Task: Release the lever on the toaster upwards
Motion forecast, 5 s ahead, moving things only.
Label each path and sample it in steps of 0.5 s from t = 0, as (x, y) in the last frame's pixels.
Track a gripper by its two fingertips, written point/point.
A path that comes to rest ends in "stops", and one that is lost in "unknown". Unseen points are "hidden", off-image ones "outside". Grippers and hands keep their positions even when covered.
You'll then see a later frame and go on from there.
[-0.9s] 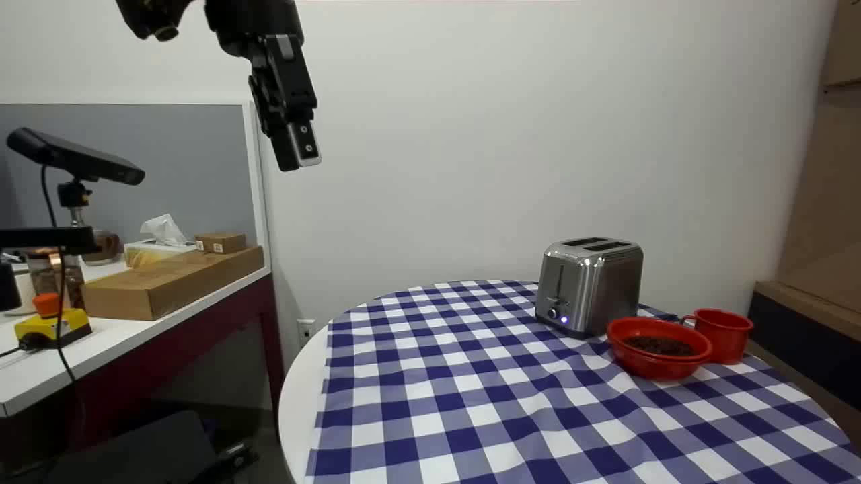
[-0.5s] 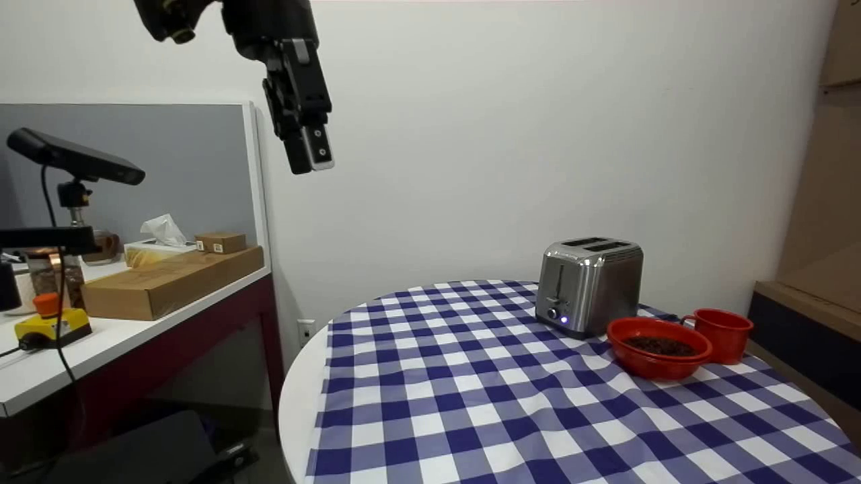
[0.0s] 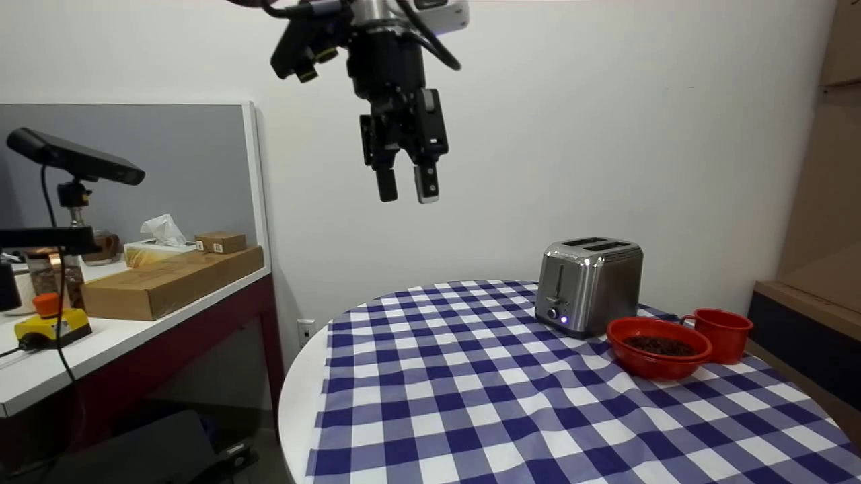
gripper: (428, 202)/(392, 202) (507, 228)/(460, 233) (558, 260)/(512, 265) (571, 270)/(533, 273) (575, 284)/(540, 287) (583, 301)/(548, 305) (595, 311)/(559, 314) (592, 308)/(557, 311) (595, 318)/(560, 322) stops

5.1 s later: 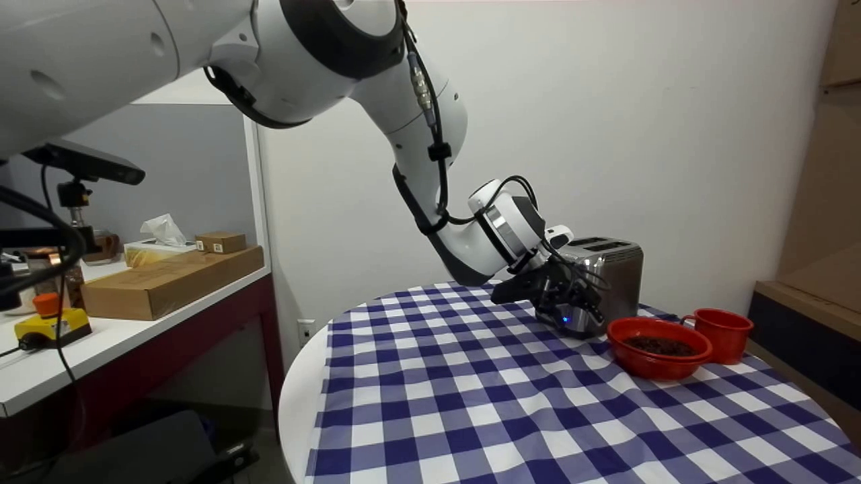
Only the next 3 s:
gripper: (599, 323)/(564, 326) (597, 324)/(563, 326) (597, 322)/(564, 324) (599, 316)/(566, 318) (582, 311)/(548, 310) (549, 277)/(515, 274) (511, 266)/(475, 261)

